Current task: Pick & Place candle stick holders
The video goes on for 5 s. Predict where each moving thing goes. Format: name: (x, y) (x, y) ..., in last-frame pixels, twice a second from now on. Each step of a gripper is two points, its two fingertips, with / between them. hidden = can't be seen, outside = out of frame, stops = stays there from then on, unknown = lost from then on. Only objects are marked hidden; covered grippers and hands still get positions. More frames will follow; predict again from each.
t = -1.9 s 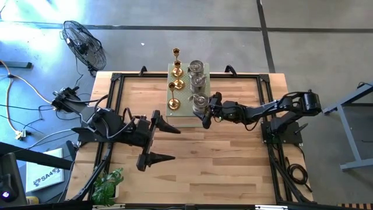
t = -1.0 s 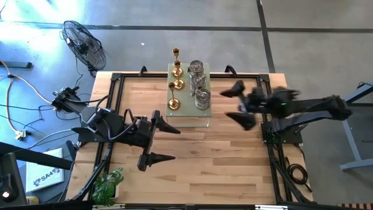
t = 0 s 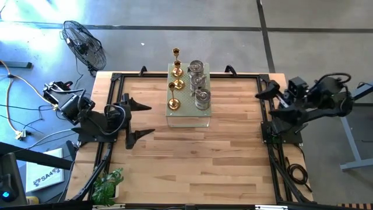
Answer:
robot's left gripper: (152, 109)/(156, 130) (147, 112)/(149, 121) (133, 106)/(133, 107) (142, 123)/(142, 123) (144, 129)/(144, 129) (146, 131)/(146, 131) (147, 133)/(147, 133) (148, 136)/(148, 136) (152, 127)/(152, 127) (153, 124)/(153, 124) (153, 123)/(153, 123)
robot's right gripper: (266, 111)/(253, 96) (264, 97)/(260, 88) (283, 87)/(283, 86) (279, 103)/(279, 103) (255, 116)/(255, 116) (243, 123)/(243, 123) (239, 121)/(239, 121) (237, 121)/(237, 121) stops

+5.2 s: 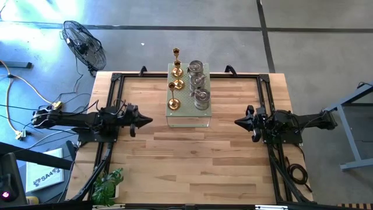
robot's left gripper: (153, 120)/(153, 120) (148, 126)/(148, 126) (141, 137)/(141, 137) (146, 131)/(146, 131) (146, 131)/(146, 131) (121, 159)/(121, 159) (111, 163)/(110, 163) (129, 154)/(129, 154) (147, 119)/(147, 120) stops

